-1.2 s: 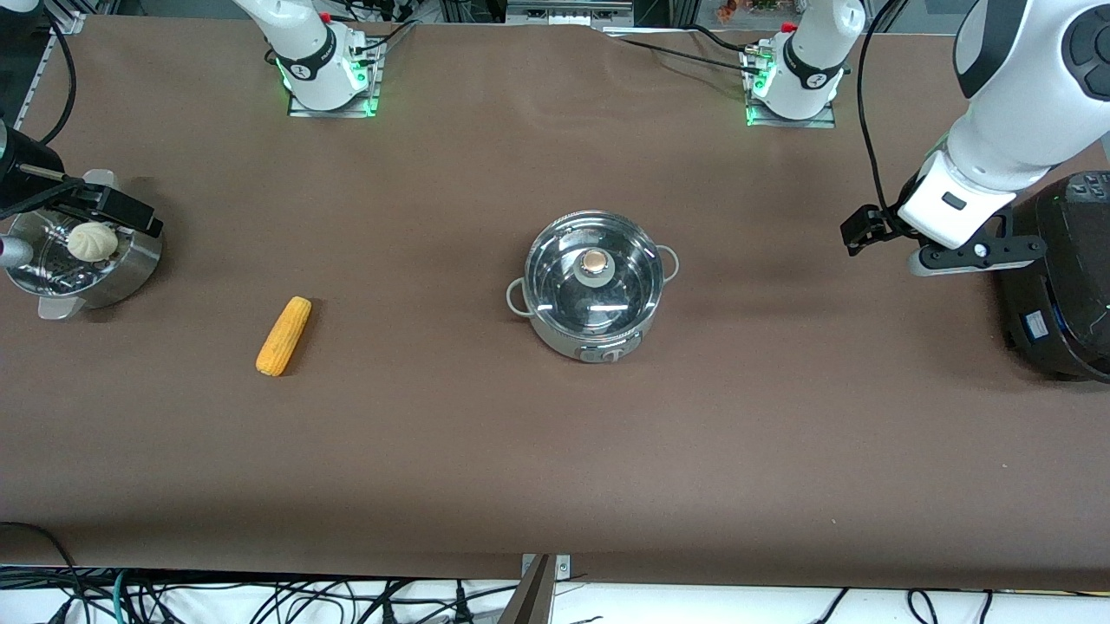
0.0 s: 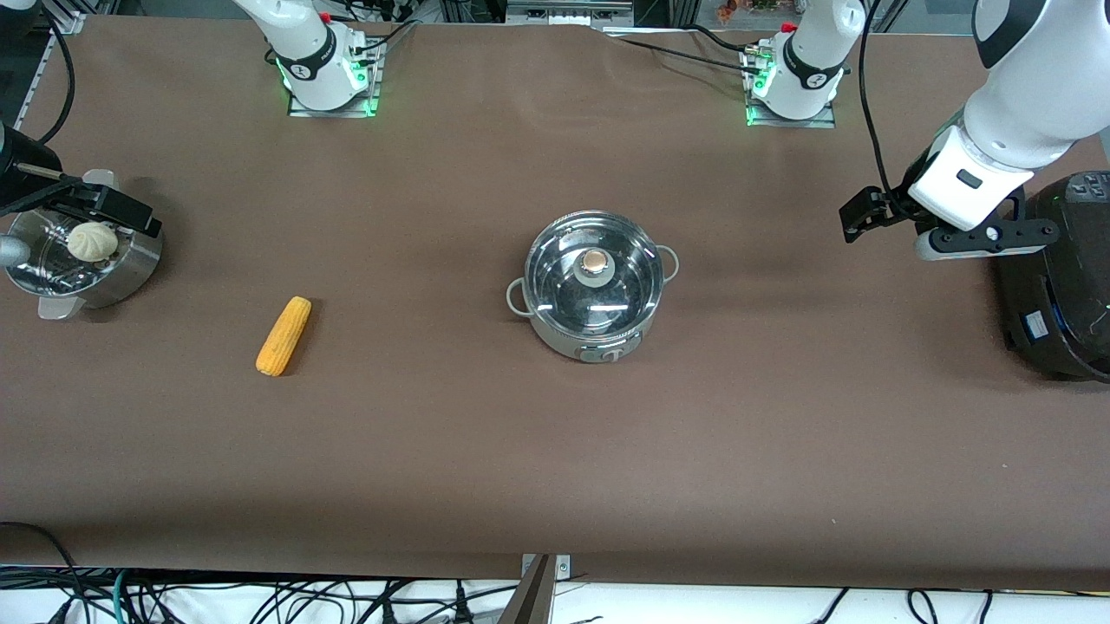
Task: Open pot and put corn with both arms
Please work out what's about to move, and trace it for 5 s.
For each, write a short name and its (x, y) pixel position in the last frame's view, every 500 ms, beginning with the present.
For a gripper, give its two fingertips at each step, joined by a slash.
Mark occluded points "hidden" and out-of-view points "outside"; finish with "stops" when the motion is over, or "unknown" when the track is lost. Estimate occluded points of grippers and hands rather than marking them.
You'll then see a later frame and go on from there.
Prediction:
yellow corn cob: (283, 336) (283, 336) (283, 336) (283, 336) (283, 336) (284, 336) (294, 335) (363, 296) (461, 238) (563, 278) (593, 293)
glass pot lid with knob: (593, 274) (593, 274) (593, 274) (593, 274) (593, 274) (593, 274) (596, 277) (701, 289) (858, 305) (820, 320) (803, 324)
robot's left gripper: (848, 236)/(914, 231) (847, 235)/(914, 234) (846, 236)/(914, 237) (690, 231)/(751, 239) (579, 259)/(634, 264) (567, 260)/(616, 268) (580, 266)/(606, 272) (658, 251)/(689, 256) (869, 293)/(899, 305) (806, 316)/(830, 327) (848, 266)/(904, 287)
robot's right gripper: (90, 216)/(154, 230) (90, 216)/(154, 230) (89, 216)/(154, 230) (126, 245)/(186, 259) (208, 350)/(256, 362) (249, 359)/(291, 369) (281, 353)/(305, 359) (272, 322)/(296, 324) (433, 263)/(455, 261) (574, 283)/(593, 281) (578, 301)/(602, 299)

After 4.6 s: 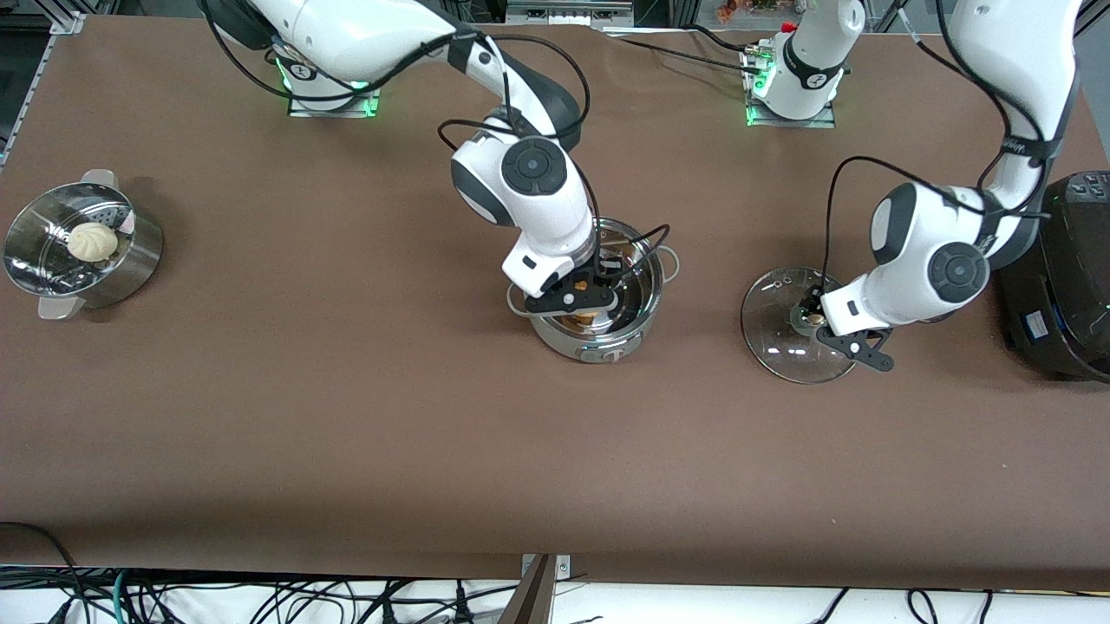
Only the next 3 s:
robot's left gripper: (808, 313)/(841, 329) (866, 233)/(929, 250) (898, 226)/(969, 222) (892, 235)/(962, 232) (891, 234)/(961, 231) (880, 230)/(952, 228) (905, 230)/(978, 231)
robot's right gripper: (578, 294)/(597, 292) (575, 301)/(609, 298) (462, 294)/(522, 294) (149, 297)/(213, 316) (88, 275)/(163, 273) (82, 220)/(151, 227) (62, 217)/(130, 225)

